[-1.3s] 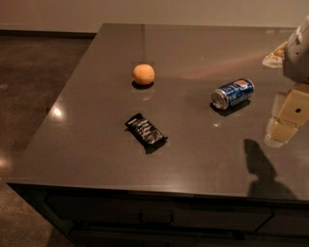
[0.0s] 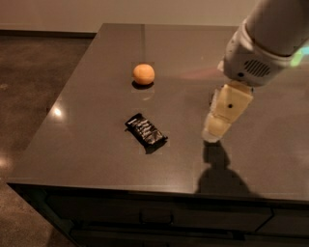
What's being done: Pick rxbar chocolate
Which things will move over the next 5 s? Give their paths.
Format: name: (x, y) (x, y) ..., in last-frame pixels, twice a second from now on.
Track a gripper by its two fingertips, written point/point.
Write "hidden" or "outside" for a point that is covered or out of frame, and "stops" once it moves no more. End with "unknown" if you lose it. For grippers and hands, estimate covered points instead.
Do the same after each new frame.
black chocolate RXBAR: (146, 130) (146, 130) (146, 130) (146, 130) (146, 130) (146, 130) (147, 131) (149, 131) (153, 132) (154, 121) (155, 109)
robot gripper: (210, 139)/(214, 108) (177, 147)/(183, 116) (158, 155)/(166, 122) (146, 160)/(157, 126) (136, 162)/(150, 127) (135, 159)/(150, 127) (139, 151)/(151, 128) (145, 141)/(151, 129) (151, 138)/(155, 130) (153, 123)/(157, 115) (155, 107)/(159, 101)

